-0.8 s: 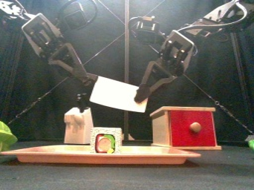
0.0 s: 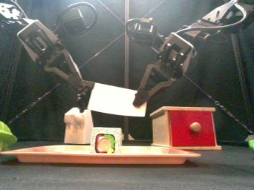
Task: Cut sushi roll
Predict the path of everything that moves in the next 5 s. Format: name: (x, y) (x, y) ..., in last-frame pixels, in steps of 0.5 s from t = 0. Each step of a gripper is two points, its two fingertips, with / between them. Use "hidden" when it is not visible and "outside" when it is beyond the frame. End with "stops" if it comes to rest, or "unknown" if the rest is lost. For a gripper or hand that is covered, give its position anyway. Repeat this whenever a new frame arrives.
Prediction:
white toy cleaver with black handle: (114, 99) (108, 106) (106, 109) (105, 110) (105, 112) stops
left gripper: (83, 91)/(86, 88) (71, 104)/(75, 99) (71, 106)/(75, 102) (69, 108)/(73, 103) (68, 109)/(72, 105) (67, 111)/(72, 106) (69, 110)/(73, 105) (69, 112)/(73, 107) (69, 113)/(73, 108) (69, 111)/(73, 106) (69, 110)/(73, 106)
right gripper: (135, 106)/(138, 104) (128, 111)/(131, 109) (127, 114)/(129, 112) (126, 115)/(129, 113) (126, 117)/(128, 114) (125, 118)/(128, 116) stops

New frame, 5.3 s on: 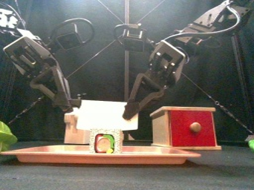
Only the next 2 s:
white toy cleaver with black handle: (105, 115) (105, 117) (105, 125) (106, 133) (107, 136)
left gripper: (69, 112)/(73, 107) (68, 115)/(72, 111) (67, 123)/(71, 118) (66, 133)/(70, 128) (67, 135)/(71, 129)
right gripper: (125, 119)/(128, 117) (125, 119)/(128, 117) (126, 128)/(129, 126) (127, 136)/(130, 133) (128, 140)/(130, 137)

